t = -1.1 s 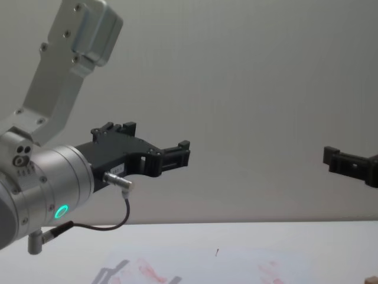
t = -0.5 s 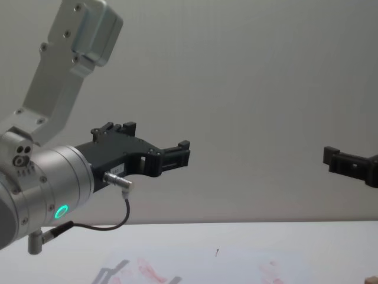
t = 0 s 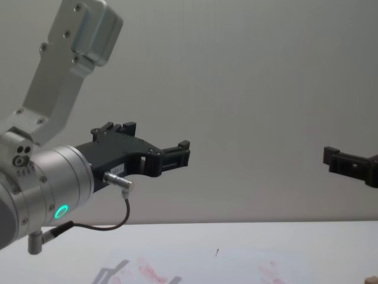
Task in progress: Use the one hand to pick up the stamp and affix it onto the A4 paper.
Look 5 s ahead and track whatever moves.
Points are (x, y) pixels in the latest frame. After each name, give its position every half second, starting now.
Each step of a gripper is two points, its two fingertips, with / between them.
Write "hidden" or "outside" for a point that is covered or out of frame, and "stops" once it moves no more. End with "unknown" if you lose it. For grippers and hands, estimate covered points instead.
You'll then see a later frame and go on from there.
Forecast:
wooden stamp: (373, 282) (373, 282) (373, 282) (373, 282) (373, 282) (374, 282) (374, 281) (374, 281) (349, 259) (318, 233) (290, 249)
right gripper: (327, 156)/(377, 137) outside outside outside outside outside outside outside outside (317, 225)/(330, 218) (288, 244)/(301, 236)

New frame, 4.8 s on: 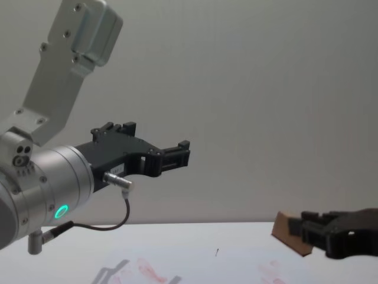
wooden stamp: (293, 234) (286, 272) (279, 283) (281, 283) (282, 230) (319, 175) (369, 211) (376, 241) (376, 265) (375, 277) (375, 280)
white A4 paper with red marks: (207, 269) (207, 269) (207, 269) (212, 267) stops
right gripper: (291, 227)/(304, 220) (283, 270)/(296, 260) (280, 283)/(291, 283) (282, 283)/(293, 283) (280, 227)/(293, 223) (317, 167)/(331, 163) (369, 204)/(377, 199) outside outside outside outside

